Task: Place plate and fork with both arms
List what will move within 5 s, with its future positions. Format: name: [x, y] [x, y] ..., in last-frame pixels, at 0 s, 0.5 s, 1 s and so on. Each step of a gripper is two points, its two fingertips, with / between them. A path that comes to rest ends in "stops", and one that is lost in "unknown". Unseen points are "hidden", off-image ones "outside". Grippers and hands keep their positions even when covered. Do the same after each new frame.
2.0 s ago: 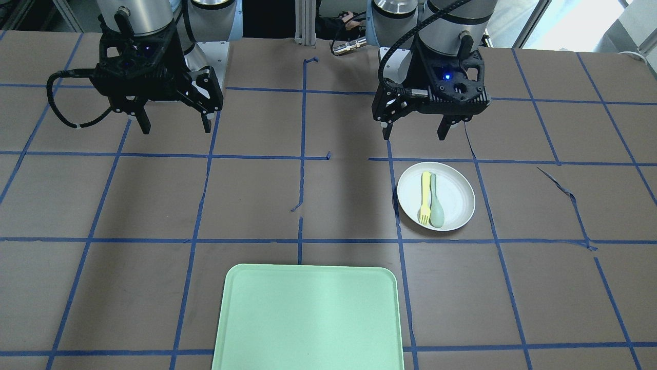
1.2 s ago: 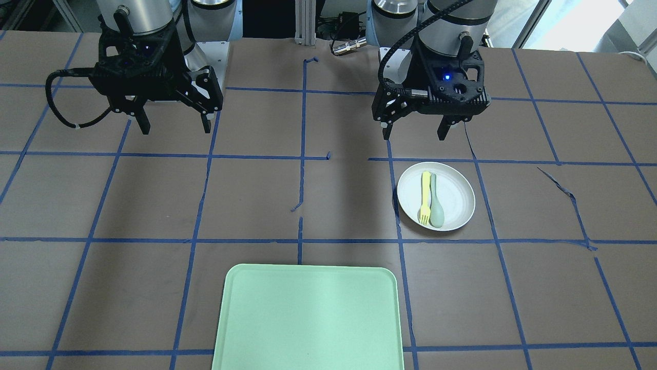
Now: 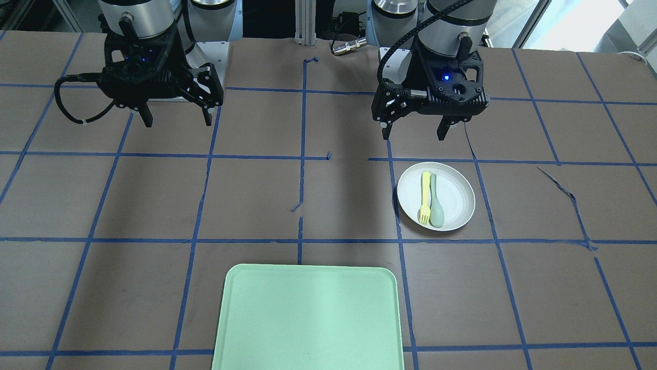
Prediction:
white round plate: [436, 196] [436, 196] [436, 196] [436, 196] [436, 196] [436, 196] [433, 203] [430, 210] [391, 252] [344, 302] [311, 328]
yellow plastic fork: [425, 197] [425, 197] [425, 197] [425, 197] [425, 197] [425, 197] [423, 204] [419, 213] [379, 255] [329, 306] [297, 332]
pale green spoon: [435, 201] [435, 201] [435, 201] [435, 201] [435, 201] [435, 201] [434, 208] [432, 215] [392, 256] [343, 306] [310, 332]
robot's left gripper: [437, 137]/[387, 137] [437, 138]/[387, 137] [451, 148]/[403, 149] [487, 188]/[449, 189] [478, 196]/[450, 197] [476, 202]/[451, 203] [469, 202]/[464, 203] [468, 208]/[464, 208] [446, 237]/[445, 237] [395, 311]/[393, 311] [352, 338]/[350, 338]

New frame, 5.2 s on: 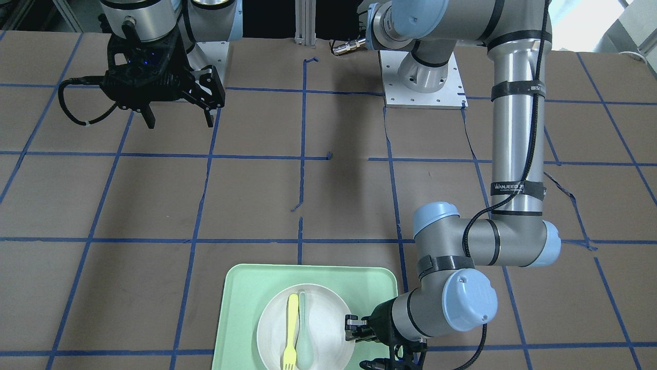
robot's left gripper: [351, 337]/[346, 336] [392, 303]/[357, 297] [426, 209]/[381, 204] [450, 145]/[404, 147] [447, 131]/[401, 134] stops
robot's right gripper: [210, 125]/[156, 126] [210, 125]/[156, 126] [209, 125]/[156, 126] [210, 125]/[156, 126] [212, 145]/[158, 146] [256, 248]/[205, 246] [286, 306]/[244, 303] [292, 311]/[266, 310] [295, 310]/[273, 311] [297, 310]/[275, 311] [299, 312]/[278, 314]

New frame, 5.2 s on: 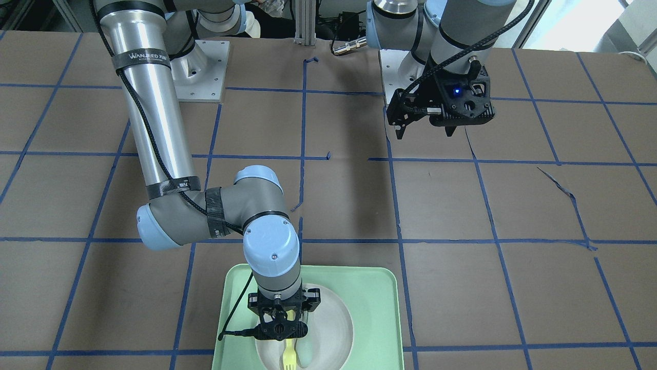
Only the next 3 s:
yellow plastic fork: [291, 333] [279, 334] [267, 335] [254, 335] [240, 331] stops
robot's right gripper: [299, 313]/[278, 314] [293, 313]/[282, 315] [288, 312]/[277, 313] [249, 314]/[238, 315] [245, 308]/[234, 309] [250, 302]/[225, 303] [230, 230]/[179, 232]

